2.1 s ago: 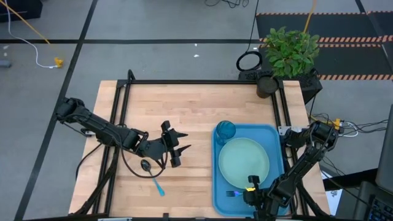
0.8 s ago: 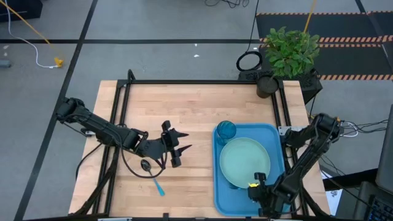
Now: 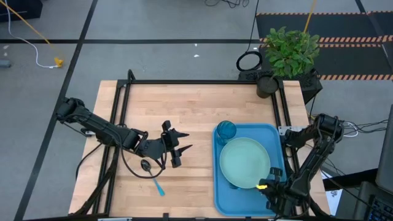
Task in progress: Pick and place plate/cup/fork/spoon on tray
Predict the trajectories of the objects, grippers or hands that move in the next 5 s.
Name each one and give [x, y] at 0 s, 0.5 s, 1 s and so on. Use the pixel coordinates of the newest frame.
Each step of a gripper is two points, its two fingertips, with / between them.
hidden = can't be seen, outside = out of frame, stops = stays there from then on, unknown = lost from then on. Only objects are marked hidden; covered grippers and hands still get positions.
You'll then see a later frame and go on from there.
spoon with blue handle: [153, 177] [153, 177] [153, 177] [153, 177] [153, 177] [153, 177] [153, 177] [153, 177] [161, 172] [179, 161] [190, 157]
robot's left gripper: [190, 135]/[192, 145] [190, 135]/[192, 145] [190, 135]/[192, 145] [190, 135]/[192, 145] [190, 148]/[191, 160] [164, 163]/[161, 172] [155, 172]/[153, 178] [153, 173]/[150, 178] [158, 171]/[158, 172] [181, 161]/[181, 162] [190, 157]/[190, 157]
robot's right gripper: [265, 188]/[265, 188] [265, 189]/[265, 189] [262, 190]/[262, 190] [261, 189]/[261, 189] [258, 191]/[258, 191] [260, 199]/[260, 199] [261, 197]/[261, 197] [261, 197]/[261, 197] [251, 189]/[251, 189] [221, 177]/[221, 176] [199, 171]/[199, 162]

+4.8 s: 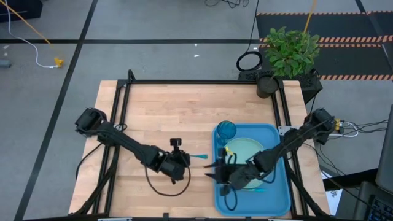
spoon with blue handle: [188, 155] [193, 160] [195, 162] [196, 162] [197, 163] [199, 165] [199, 167] [199, 167] [200, 168] stops
robot's left gripper: [188, 155]/[188, 156] [189, 161]/[189, 161] [190, 161]/[190, 161] [191, 161]/[191, 162] [193, 160]/[193, 165] [195, 160]/[195, 167] [194, 165]/[194, 169] [196, 166]/[196, 170] [197, 166]/[197, 170] [198, 167]/[198, 172] [201, 167]/[201, 171]
robot's right gripper: [205, 173]/[205, 167] [196, 166]/[196, 156] [199, 164]/[199, 156] [200, 161]/[200, 159] [201, 162]/[201, 160] [203, 165]/[203, 165] [204, 165]/[204, 165] [205, 166]/[205, 166] [206, 166]/[206, 166] [207, 168]/[207, 168] [208, 169]/[208, 169]

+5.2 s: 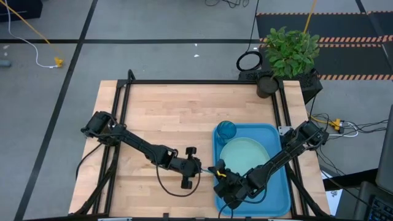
spoon with blue handle: [203, 170] [202, 166] [202, 162] [201, 161] [202, 162] [201, 163] [194, 162] [192, 161] [194, 159] stops
robot's left gripper: [202, 169]/[201, 171] [202, 169]/[202, 169] [201, 161]/[201, 161] [200, 160]/[200, 160] [201, 160]/[201, 160] [202, 160]/[202, 165] [194, 155]/[195, 161] [190, 156]/[189, 162] [190, 157]/[190, 158] [190, 155]/[190, 159] [190, 158]/[190, 159]
robot's right gripper: [208, 168]/[208, 168] [208, 168]/[207, 168] [200, 168]/[201, 161] [201, 165]/[202, 159] [202, 162]/[202, 161] [203, 162]/[203, 162] [206, 169]/[206, 169] [207, 170]/[207, 170] [208, 172]/[208, 172] [207, 172]/[207, 172] [205, 169]/[205, 168]

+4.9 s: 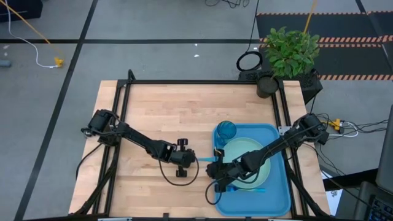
robot's left gripper: [191, 158]/[190, 159] [191, 163]/[191, 163] [193, 162]/[193, 163] [194, 163]/[194, 163] [195, 163]/[195, 163] [196, 163]/[196, 167] [196, 161]/[196, 166] [198, 160]/[197, 165] [200, 156]/[200, 161] [201, 156]/[201, 160] [198, 151]/[198, 156]
robot's right gripper: [205, 170]/[205, 170] [202, 164]/[202, 163] [202, 164]/[203, 157] [201, 166]/[201, 159] [201, 163]/[201, 161] [201, 163]/[202, 163] [203, 165]/[203, 165] [206, 165]/[206, 165] [207, 161]/[207, 161] [204, 162]/[204, 162] [202, 160]/[202, 160]

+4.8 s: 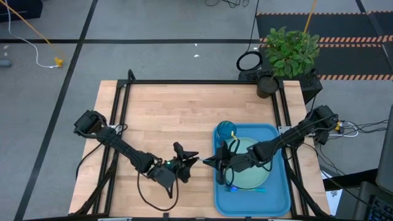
spoon with blue handle: [198, 159] [198, 158] [200, 156] [201, 157] [201, 157] [203, 159] [204, 161] [204, 163] stops
robot's left gripper: [198, 153]/[199, 157] [198, 152]/[199, 156] [200, 152]/[200, 154] [200, 155]/[200, 156] [200, 155]/[200, 156] [201, 157]/[201, 157] [203, 161]/[203, 161] stops
robot's right gripper: [202, 161]/[202, 161] [202, 158]/[202, 158] [203, 155]/[203, 154] [203, 154]/[203, 154] [202, 153]/[203, 152] [203, 159]/[203, 155] [210, 167]/[210, 159] [209, 169]/[209, 161] stops

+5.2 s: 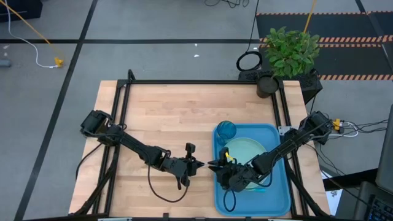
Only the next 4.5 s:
spoon with blue handle: [204, 165] [205, 165] [205, 165] [204, 163] [205, 163] [203, 159] [202, 155] stops
robot's left gripper: [204, 163]/[204, 164] [204, 164]/[204, 164] [204, 164]/[204, 164] [204, 160]/[203, 165] [204, 159]/[203, 166] [202, 154]/[202, 159] [200, 153]/[201, 154] stops
robot's right gripper: [208, 166]/[208, 162] [208, 165]/[208, 162] [208, 163]/[208, 163] [206, 163]/[206, 163] [210, 163]/[210, 163] [205, 160]/[205, 160] [205, 155]/[205, 155] stops

